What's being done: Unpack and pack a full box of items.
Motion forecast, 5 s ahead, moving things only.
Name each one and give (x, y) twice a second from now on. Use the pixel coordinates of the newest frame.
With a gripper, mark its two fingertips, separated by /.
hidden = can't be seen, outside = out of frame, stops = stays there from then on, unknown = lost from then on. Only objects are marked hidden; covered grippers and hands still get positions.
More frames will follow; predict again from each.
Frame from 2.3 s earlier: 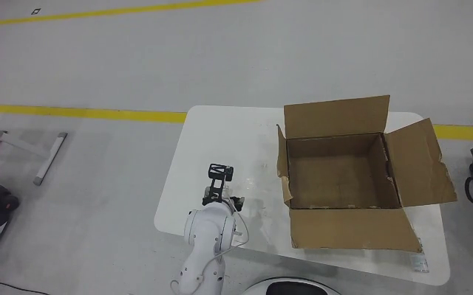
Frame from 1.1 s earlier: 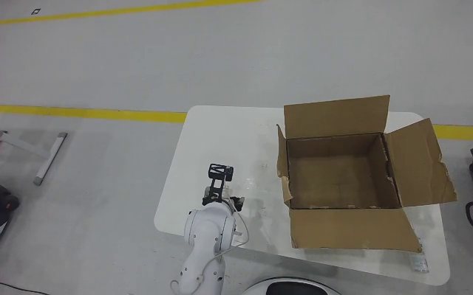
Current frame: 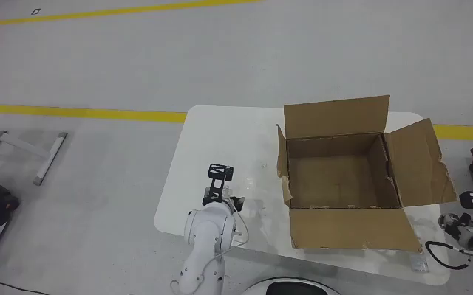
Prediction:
round metal flange: (449, 223) (443, 228) (437, 234) (432, 239) (431, 241) stops
right gripper: (442, 223)/(451, 215) (436, 229)/(445, 221) (430, 235)/(439, 227) (425, 239)/(434, 232) (424, 242)/(432, 235) (423, 244)/(432, 236) (423, 244)/(435, 234) (442, 229)/(455, 217) outside (444, 162)/(448, 144) (439, 161)/(443, 142)

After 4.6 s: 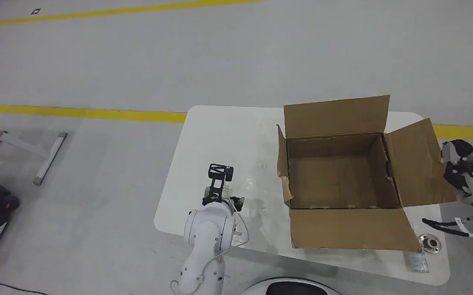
clear plastic water bottle: (222, 204) (222, 204) (222, 204) (222, 204) (222, 204) (222, 204) (222, 204) (225, 197) (228, 191) (231, 183) (234, 176)
left gripper: (206, 190)/(241, 201) (206, 190)/(241, 201) (208, 194)/(240, 205) (208, 200)/(237, 209) (207, 204)/(235, 211) (208, 206)/(234, 212) (212, 206)/(230, 211) (215, 199)/(233, 204) (218, 192)/(237, 197) (222, 185)/(240, 189) (224, 177)/(244, 182)
right gripper: (444, 162)/(448, 144) (438, 160)/(442, 142) (438, 161)/(442, 142) (442, 164)/(448, 145) (447, 162)/(453, 144) (446, 164)/(452, 146) (445, 164)/(451, 146) outside outside outside (431, 164)/(441, 160)

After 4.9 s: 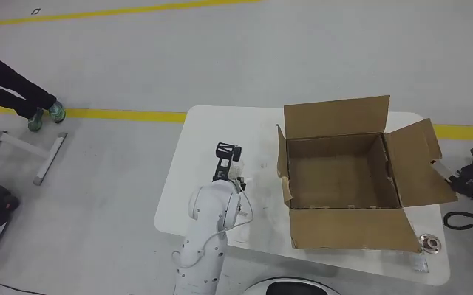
open cardboard box: (349, 173) (349, 173) (341, 175) (324, 180) (315, 182) (315, 182) (316, 181) stops
clear plastic water bottle: (234, 176) (233, 177) (233, 169) (240, 148) (275, 130) (282, 134) (290, 143) (299, 163) (301, 176) (296, 183) (289, 187)
left gripper: (225, 177)/(244, 181) (224, 177)/(243, 182) (222, 170)/(243, 174) (230, 149)/(252, 154) (267, 130)/(289, 137) (273, 133)/(295, 141) (282, 141)/(303, 150) (293, 161)/(311, 170) (295, 173)/(313, 181) (291, 179)/(308, 186) (283, 182)/(300, 189)
right gripper: (432, 163)/(442, 159) (426, 168)/(435, 165) (416, 174)/(424, 173) (400, 183)/(407, 180) (389, 184)/(396, 181) (389, 183)/(396, 180) (390, 182)/(397, 179) (393, 181)/(399, 178) (395, 180)/(402, 176) stops

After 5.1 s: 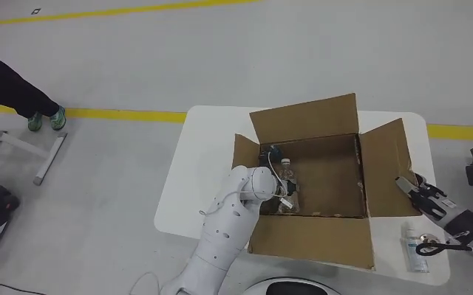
open cardboard box: (316, 178) (320, 176) (328, 179) stops
left gripper: (282, 182)/(299, 189) (274, 179)/(307, 187) (285, 178)/(324, 190) (285, 171)/(322, 182) (284, 163)/(319, 174) (268, 160)/(300, 166) (248, 158)/(277, 158) (240, 157)/(268, 155) stops
right gripper: (397, 179)/(404, 176) (401, 176)/(408, 173) (404, 181)/(415, 176) outside outside outside (433, 221)/(441, 214) (432, 225)/(441, 217) (425, 234)/(435, 226) (418, 241)/(431, 233) (414, 246)/(429, 236)

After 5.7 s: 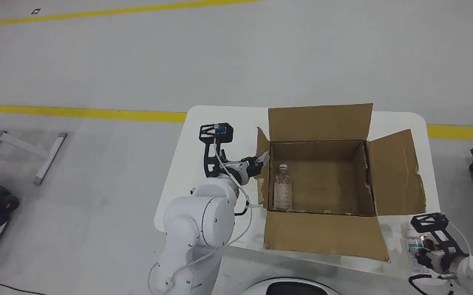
spray bottle with blue label: (416, 249) (413, 249) (411, 248) (408, 247) (406, 246) (405, 246) (414, 233) (434, 214) (466, 206) (438, 204) (411, 202)
right gripper: (409, 253)/(426, 241) (406, 252)/(423, 242) (404, 252)/(419, 243) (400, 251)/(415, 243) (397, 250)/(413, 243) (397, 250)/(412, 242) (406, 235)/(422, 229) (426, 215)/(442, 210) (463, 205)/(472, 199) (433, 204)/(447, 198) (403, 203)/(421, 197)

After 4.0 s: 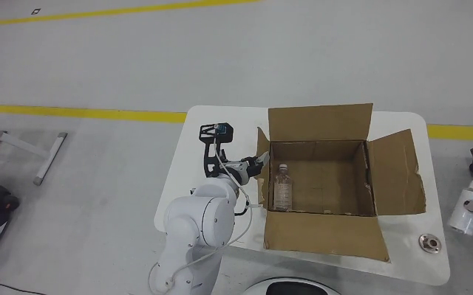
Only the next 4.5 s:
spray bottle with blue label: (466, 206) (438, 204) (411, 202) (381, 192) (354, 183) (341, 180) (336, 182) (318, 181) (308, 181) (304, 183)
left gripper: (240, 157)/(268, 155) (240, 157)/(268, 155) (240, 157)/(268, 155) (240, 157)/(268, 155) (240, 157)/(268, 155) (240, 157)/(268, 155) (197, 153)/(226, 145) (192, 153)/(220, 145) stops
right gripper: (463, 205)/(472, 199) (433, 204)/(447, 198) (403, 203)/(421, 197) (372, 195)/(391, 188) (345, 186)/(363, 179) (333, 182)/(350, 176) (327, 185)/(344, 178) (311, 185)/(326, 178) (301, 186)/(316, 180) (297, 188)/(311, 182)

